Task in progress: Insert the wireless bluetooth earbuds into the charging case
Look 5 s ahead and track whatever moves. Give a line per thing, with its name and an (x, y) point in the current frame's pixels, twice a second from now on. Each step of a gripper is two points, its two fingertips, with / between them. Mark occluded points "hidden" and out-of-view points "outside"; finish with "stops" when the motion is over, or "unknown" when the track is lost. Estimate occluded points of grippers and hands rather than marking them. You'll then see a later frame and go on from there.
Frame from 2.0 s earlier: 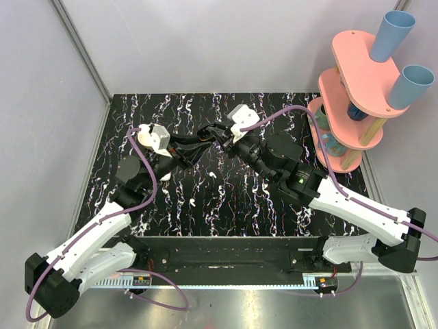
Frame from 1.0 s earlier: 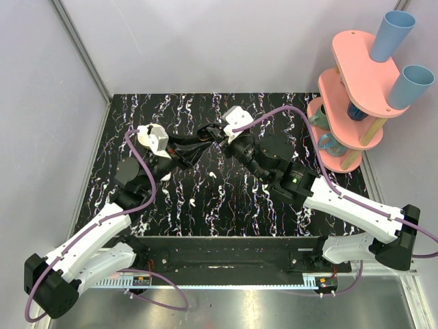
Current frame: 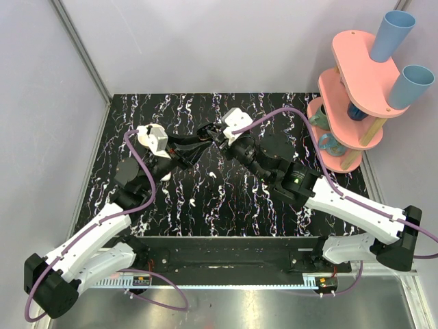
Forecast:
black charging case: (205, 132) (206, 130) (205, 131) (193, 134) (176, 137) (166, 137) (152, 141) (149, 143) stops
robot's left gripper: (205, 135)/(209, 139) (205, 134)/(209, 139) (205, 134)/(208, 138) (191, 136)/(196, 140) (174, 140)/(180, 144) (168, 141)/(174, 144) (150, 144)/(156, 146) (149, 147)/(155, 149) stops
robot's right gripper: (207, 131)/(214, 124) (203, 135)/(219, 120) (208, 129)/(230, 111) (267, 105)/(289, 108) (232, 159)/(247, 163) (211, 175)/(226, 176) (207, 182)/(220, 181) (208, 187)/(220, 186) (206, 187)/(218, 186) stops

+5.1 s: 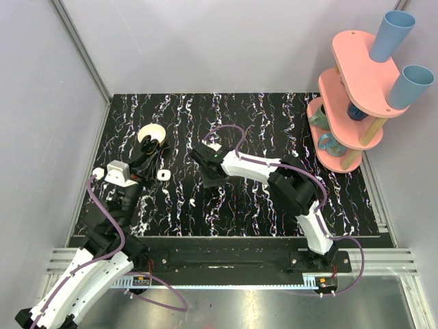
black charging case: (149, 145) (149, 145) (149, 145) (149, 145) (149, 145) (149, 145) (150, 144) (159, 140) (169, 135) (175, 133) (181, 132)
robot's left gripper: (150, 149)/(156, 151) (150, 149)/(156, 151) (150, 149)/(156, 151) (150, 149)/(156, 151) (150, 149)/(156, 151) (150, 149)/(156, 151) (150, 149)/(157, 151) (158, 147)/(163, 148) (171, 140)/(176, 142) (185, 137)/(190, 140) (188, 135)/(193, 139)
robot's right gripper: (209, 187)/(216, 186) (208, 189)/(216, 187) (208, 188)/(215, 187) (208, 189)/(215, 188) (208, 189)/(215, 188) (209, 189)/(214, 188) (210, 187)/(214, 187) (206, 145)/(210, 144) (212, 109)/(216, 109) (195, 114)/(199, 112) (185, 125)/(188, 123)

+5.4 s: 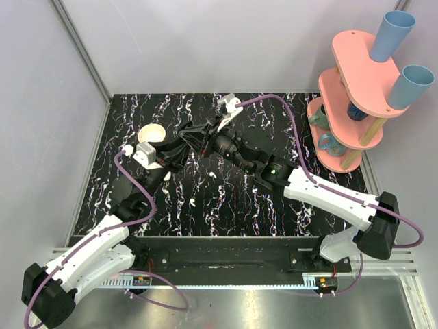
black charging case: (186, 131) (185, 131) (184, 131) (183, 130) (182, 130) (182, 130) (180, 132) (181, 136) (187, 141) (197, 150) (203, 151)
robot's left gripper: (187, 134)/(192, 138) (186, 134)/(191, 138) (185, 134)/(190, 138) (184, 134)/(189, 137) (183, 134)/(188, 137) (183, 134)/(188, 137) (181, 135)/(187, 139) (182, 139)/(187, 143) (185, 144)/(190, 148) (196, 151)/(200, 156) (202, 153)/(206, 158)
robot's right gripper: (181, 132)/(184, 130) (180, 131)/(184, 128) (181, 129)/(184, 127) (180, 130)/(183, 128) (177, 132)/(183, 128) (175, 134)/(184, 127) (174, 127)/(189, 116) (188, 117)/(211, 109) (223, 102)/(248, 103) (210, 116)/(233, 113) (201, 120)/(222, 116)

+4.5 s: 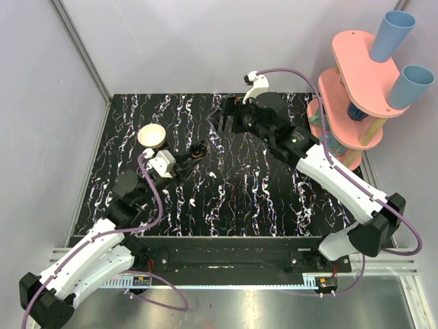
black charging case: (198, 150) (203, 151) (207, 153) (209, 153) (209, 153) (209, 152) (209, 151) (209, 150) (209, 150) (216, 151) (237, 161)
robot's left gripper: (196, 151)/(201, 156) (202, 153)/(206, 158) (205, 154)/(209, 159) (207, 155)/(210, 160) (207, 155)/(211, 160) (207, 154)/(211, 159) (206, 153)/(210, 158) (206, 152)/(209, 157) (204, 150)/(208, 155) (211, 150)/(215, 154) (231, 158)/(234, 162)
robot's right gripper: (209, 117)/(232, 114) (200, 119)/(222, 116) (200, 119)/(222, 117) (200, 123)/(222, 122) (198, 126)/(219, 125) (201, 131)/(223, 129) (200, 133)/(221, 130) (200, 135)/(222, 132) (202, 139)/(224, 135) (234, 121)/(260, 122) (262, 113)/(288, 119)

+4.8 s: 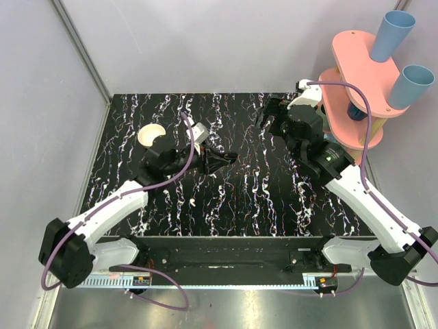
black charging case: (230, 157) (251, 168) (254, 175) (256, 181) stops
robot's left gripper: (226, 157)/(228, 161) (248, 169)/(251, 170) (256, 175)/(259, 176) (257, 183)/(260, 183) (255, 183)/(259, 183) (248, 180)/(255, 182) (239, 159)/(248, 163) (181, 143)/(202, 147) (146, 137)/(170, 136) (135, 136)/(160, 134) (135, 141)/(160, 139)
robot's right gripper: (258, 109)/(284, 115) (267, 115)/(293, 122) (279, 111)/(305, 121) (276, 112)/(302, 122) (273, 113)/(299, 122) (272, 113)/(298, 121) (275, 111)/(302, 117) (253, 121)/(277, 123) (217, 155)/(233, 146) (193, 173)/(196, 155) (170, 179)/(168, 161)

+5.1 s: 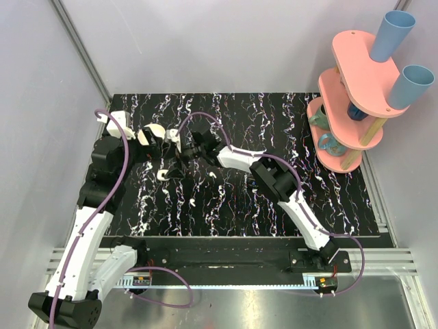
white charging case: (164, 175) (164, 175) (164, 175) (164, 175) (163, 175) (165, 175) (174, 167) (184, 159) (195, 151) (207, 145) (213, 142)
robot's left gripper: (135, 141)/(160, 139) (135, 142)/(160, 140) (136, 145)/(161, 143) (136, 146)/(161, 144) (136, 146)/(160, 144) (136, 146)/(161, 144) (138, 146)/(162, 144) (141, 146)/(165, 144) (156, 139)/(177, 139) (191, 129)/(200, 138) (202, 133)/(206, 145)
robot's right gripper: (165, 178)/(164, 160) (158, 176)/(161, 161) (162, 183)/(166, 168) (159, 185)/(163, 170) (160, 184)/(163, 171) (162, 182)/(165, 172) (171, 185)/(174, 175) (181, 174)/(185, 163) (197, 156)/(203, 143) (209, 148)/(215, 135) (210, 149)/(216, 135)

